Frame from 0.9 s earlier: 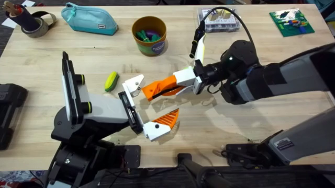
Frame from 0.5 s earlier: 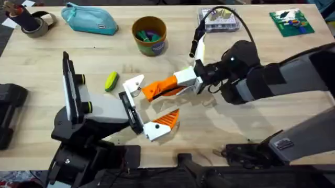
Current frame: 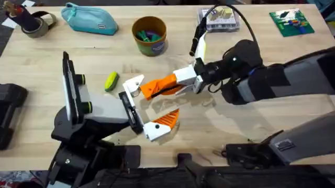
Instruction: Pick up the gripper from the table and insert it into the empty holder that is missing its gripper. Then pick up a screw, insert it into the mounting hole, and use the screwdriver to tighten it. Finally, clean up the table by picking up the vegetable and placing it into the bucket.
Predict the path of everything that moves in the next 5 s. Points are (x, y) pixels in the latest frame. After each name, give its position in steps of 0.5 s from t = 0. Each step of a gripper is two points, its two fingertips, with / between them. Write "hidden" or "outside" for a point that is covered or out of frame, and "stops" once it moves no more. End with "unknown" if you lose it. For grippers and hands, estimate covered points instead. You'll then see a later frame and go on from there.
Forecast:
orange replacement gripper finger: (156, 89) (155, 88) (155, 87) (154, 86) (150, 85) (147, 85) stops
robot's right gripper: (161, 88)/(161, 88) (160, 88)/(160, 88) (160, 87)/(160, 87) (159, 85)/(159, 85) (153, 87)/(153, 87) (149, 83)/(149, 83) (145, 83)/(145, 83) (144, 83)/(144, 83) (144, 83)/(145, 84) (140, 80)/(146, 93) (153, 73)/(156, 88)

